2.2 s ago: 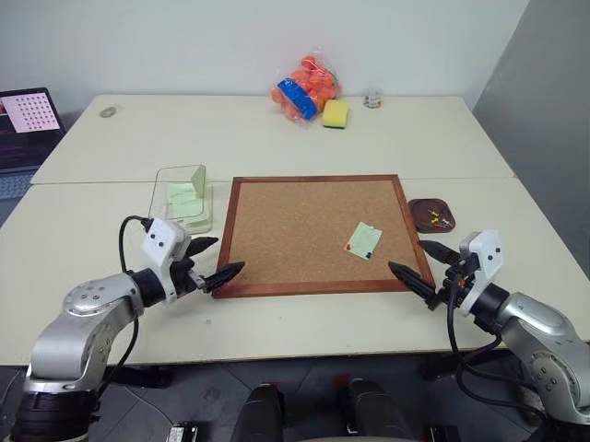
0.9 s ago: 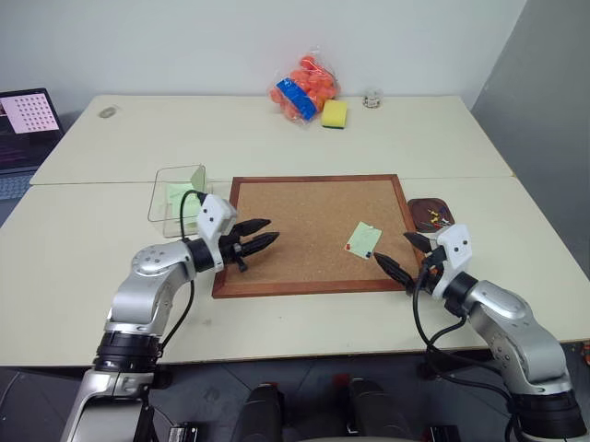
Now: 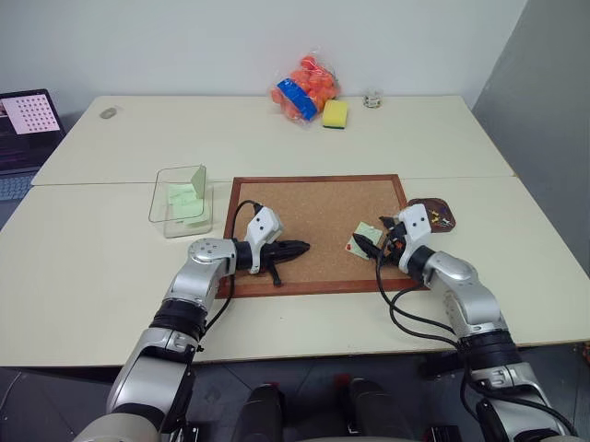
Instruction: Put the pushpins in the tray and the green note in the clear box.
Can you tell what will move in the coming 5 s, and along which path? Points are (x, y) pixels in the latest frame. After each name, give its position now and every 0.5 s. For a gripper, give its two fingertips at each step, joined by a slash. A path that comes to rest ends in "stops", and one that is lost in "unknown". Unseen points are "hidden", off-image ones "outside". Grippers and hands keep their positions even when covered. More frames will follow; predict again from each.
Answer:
white pushpin: (371, 227) (369, 227) (367, 222) (378, 206) hidden hidden hidden (410, 213) stops
right gripper: (352, 234)/(379, 217) (359, 229)/(369, 222) (362, 219)/(364, 216) (375, 204)/(377, 201) (397, 202)/(402, 199) (401, 208)/(412, 203) (370, 232)/(398, 215) (343, 259)/(365, 235) (348, 255)/(359, 243) (351, 249)/(355, 245) (359, 232)/(361, 229)

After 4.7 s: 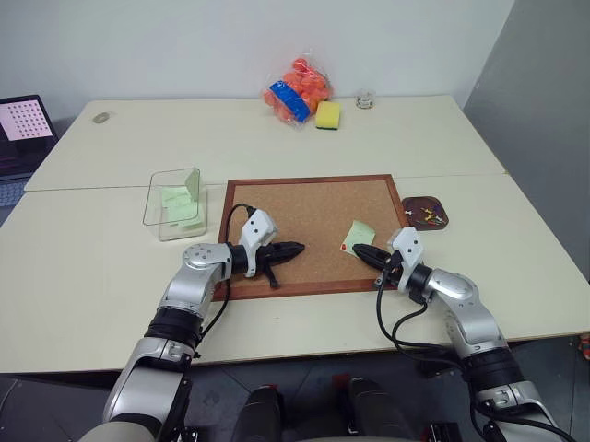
green note: (358, 239) (355, 236) (355, 236) (355, 236) (355, 236) (354, 236) (353, 236) (352, 236) (352, 236) (350, 234) (348, 231)
left gripper: (304, 245)/(305, 248) (304, 245)/(305, 248) (305, 245)/(306, 248) (304, 245)/(305, 248) (304, 245)/(305, 248) (303, 245)/(304, 248) (303, 245)/(303, 248) (302, 245)/(303, 248) (301, 245)/(302, 248) (302, 240)/(303, 242) (304, 227)/(305, 229)
right gripper: (352, 248)/(354, 245) (364, 221)/(366, 218) (413, 209)/(416, 207) (417, 212)/(435, 200) (374, 216)/(402, 200) (340, 238)/(364, 219) (328, 248)/(347, 228) (327, 247)/(335, 236) (330, 242)/(333, 238) (330, 235)/(332, 232) (330, 231)/(331, 228)

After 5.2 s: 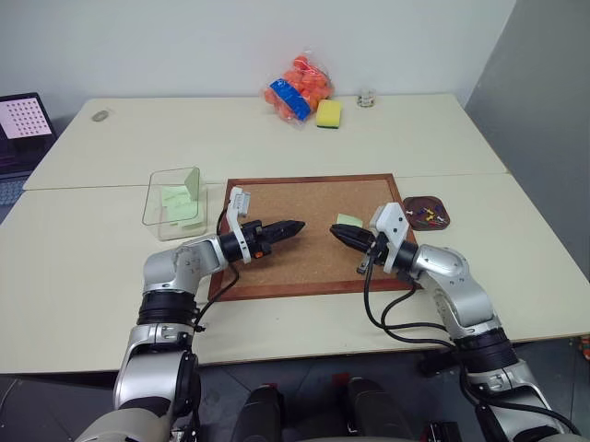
green note: (348, 230) (342, 237) (336, 242) (337, 239) (339, 237) (344, 239) (351, 242) (356, 244) (357, 242) (357, 241) (333, 215)
left gripper: (304, 222)/(305, 224) (317, 227)/(317, 230) (334, 234)/(332, 239) (338, 239)/(332, 251) (337, 241)/(336, 245) (342, 241)/(342, 243) (348, 241)/(348, 244) (352, 241)/(353, 244) (354, 240)/(355, 242) (355, 239)/(355, 241) (328, 212)/(329, 215)
right gripper: (330, 229)/(331, 227) (324, 245)/(324, 243) (317, 260)/(317, 257) (316, 260)/(316, 257) (315, 260)/(316, 258) (349, 242)/(351, 240) (392, 219)/(394, 218) (425, 202)/(431, 199) (418, 203)/(441, 197) (405, 186)/(437, 188) (384, 202)/(416, 187)

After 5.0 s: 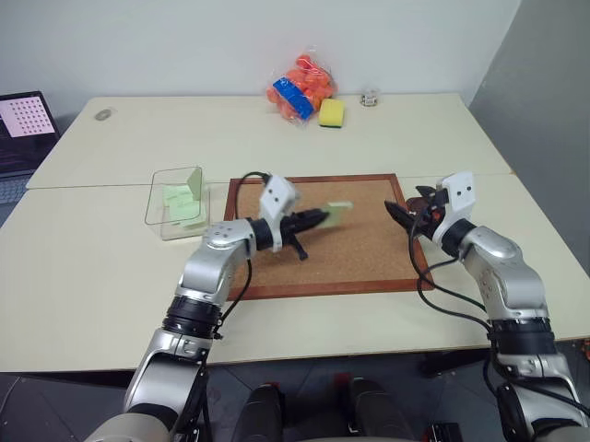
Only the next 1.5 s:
green note: (333, 215) (207, 162) (169, 181) (176, 191)
left gripper: (328, 212)/(329, 215) (205, 160)/(208, 160) (159, 177)/(171, 176) (144, 180)/(191, 174)
right gripper: (384, 202)/(416, 187) (336, 220)/(360, 190) (329, 227)/(350, 193) (330, 227)/(351, 193)

